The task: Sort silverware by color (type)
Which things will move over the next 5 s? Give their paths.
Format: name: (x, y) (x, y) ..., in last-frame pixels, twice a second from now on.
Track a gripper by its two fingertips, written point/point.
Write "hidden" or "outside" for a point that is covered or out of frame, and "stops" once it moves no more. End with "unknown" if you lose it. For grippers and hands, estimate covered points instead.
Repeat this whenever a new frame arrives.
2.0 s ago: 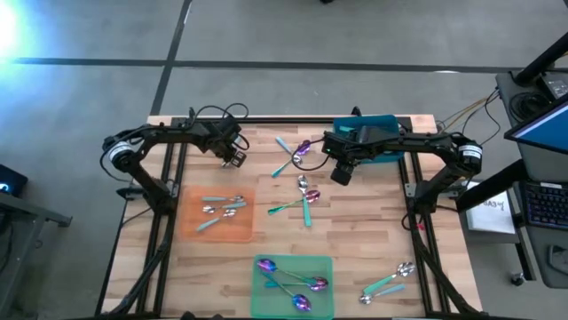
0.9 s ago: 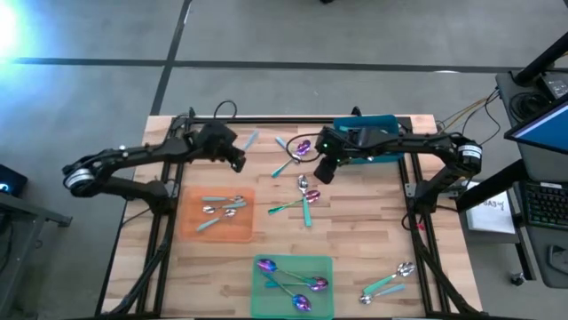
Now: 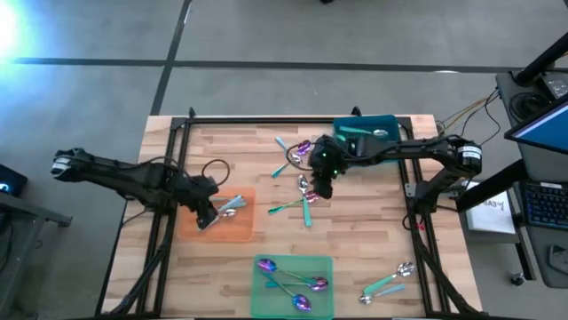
small silver spoon with light blue handle: (226, 205) (233, 224) stops
iridescent spoon with green handle: (295, 202) (295, 202) (295, 202) (295, 202) (295, 202) (295, 201) (295, 201) (291, 192) (285, 181) (279, 172) (272, 168)
silver spoon with mint handle: (305, 201) (305, 201) (305, 201) (305, 201) (305, 201) (305, 201) (305, 201) (303, 207) (299, 216) (295, 222) (290, 228)
robot's left gripper: (216, 212)/(217, 214) (221, 207)/(223, 213) (234, 194)/(236, 201) (235, 190)/(237, 198) (235, 190)/(237, 198) (235, 191)/(237, 198) (235, 190)/(237, 197) (235, 188)/(237, 195) (234, 189)/(236, 196) (234, 189)/(236, 196) (255, 180)/(256, 189)
robot's right gripper: (310, 182)/(311, 176) (302, 178)/(302, 171) (304, 165)/(305, 158) (309, 188)/(309, 182) (300, 206)/(299, 200) (297, 207)/(295, 201) (297, 204)/(297, 203) (291, 180)/(291, 180) (287, 175)/(287, 175) (279, 172)/(279, 172) (268, 163)/(268, 163)

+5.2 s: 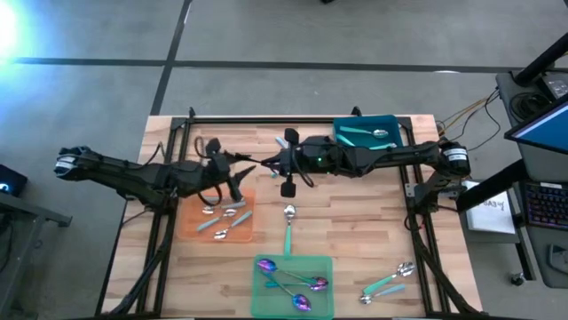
iridescent spoon with green handle: (269, 165) hidden hidden hidden hidden (264, 268) (267, 277) (273, 278) (284, 282) (288, 284) (288, 285)
robot's left gripper: (252, 157)/(256, 165) (255, 152)/(258, 160) (258, 160)/(258, 160) (260, 164)/(260, 164) (274, 214)/(274, 214) (268, 254)/(268, 254) (274, 273)/(274, 273) (282, 276)/(282, 276) (290, 276)/(287, 280) (294, 273)/(289, 280) (291, 256)/(287, 263)
robot's right gripper: (263, 162)/(263, 162) (261, 162)/(261, 162) (261, 162)/(262, 162) (271, 169)/(272, 159) (298, 173)/(299, 165) (316, 179)/(319, 172) stops

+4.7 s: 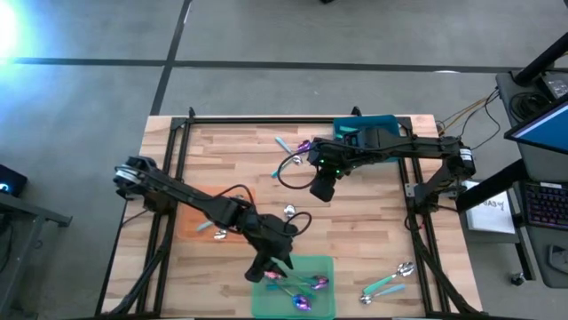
robot's left gripper: (292, 271)/(287, 277) (289, 249)/(286, 256) (282, 210)/(280, 215) (280, 203)/(278, 208) (288, 178)/(288, 184) (281, 178)/(283, 182) (282, 189)/(285, 192) (289, 199)/(293, 203) (281, 207)/(286, 210) (286, 215)/(290, 218) (285, 218)/(290, 222)
robot's right gripper: (318, 180)/(321, 173) (318, 177)/(321, 170) (320, 175)/(322, 168) (337, 175)/(340, 168) (347, 182)/(349, 175) (334, 182)/(334, 175) (338, 184)/(337, 176) (349, 187)/(349, 180) (354, 188)/(353, 181) stops

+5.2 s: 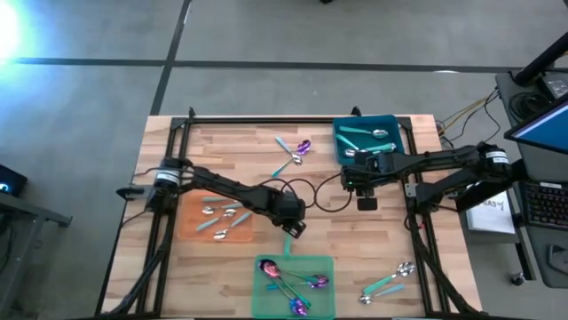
silver spoon with mint handle: (288, 230) (285, 229) (289, 207) (305, 182) (312, 174) (312, 172) (323, 163) (336, 151) (349, 140) (361, 141) (362, 142)
robot's left gripper: (287, 221)/(291, 225) (288, 223)/(288, 224) (298, 200)/(298, 200) (315, 173)/(315, 173) (316, 169)/(316, 169) (315, 167)/(315, 167) (316, 166)/(316, 166) (316, 163)/(316, 163) (305, 155)/(309, 161) (299, 146)/(303, 153) (284, 147)/(288, 153)
robot's right gripper: (357, 188)/(357, 181) (358, 188)/(357, 180) (358, 187)/(358, 180) (323, 183)/(325, 176) (310, 184)/(313, 173) (308, 191)/(308, 180) (302, 189)/(303, 180) (304, 181)/(304, 179) (323, 152)/(323, 150) (366, 141)/(367, 140) (369, 145)/(374, 140)

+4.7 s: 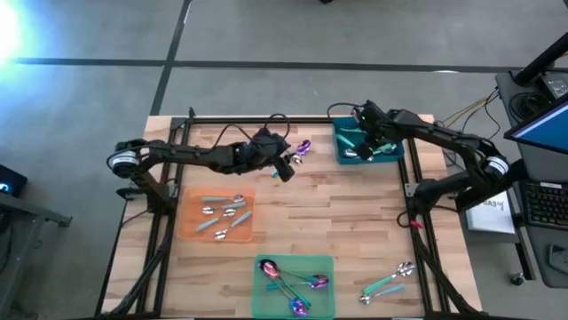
robot's left gripper: (291, 145)/(295, 151) (287, 153)/(289, 160) (278, 142)/(277, 149) (280, 139)/(278, 146) (284, 141)/(281, 147) (286, 143)/(284, 149) (282, 145)/(280, 150) (275, 150)/(274, 153) (280, 148)/(280, 151) (281, 150)/(280, 153) (282, 153)/(281, 156)

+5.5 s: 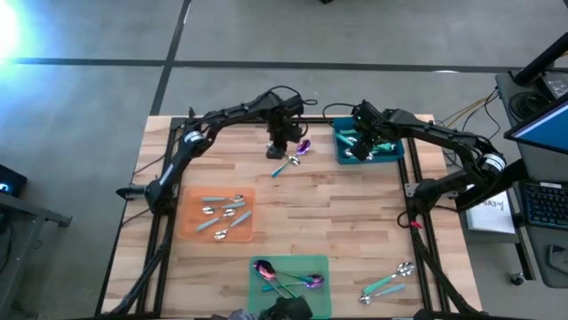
robot's left gripper: (284, 152)/(283, 155) (282, 146)/(281, 149) (278, 147)/(276, 152) (276, 149)/(275, 155) (279, 155)/(277, 162) (277, 155)/(274, 163) (270, 146)/(268, 152) (279, 140)/(279, 140) (282, 137)/(282, 137) (278, 141)/(278, 141) (269, 142)/(269, 142)

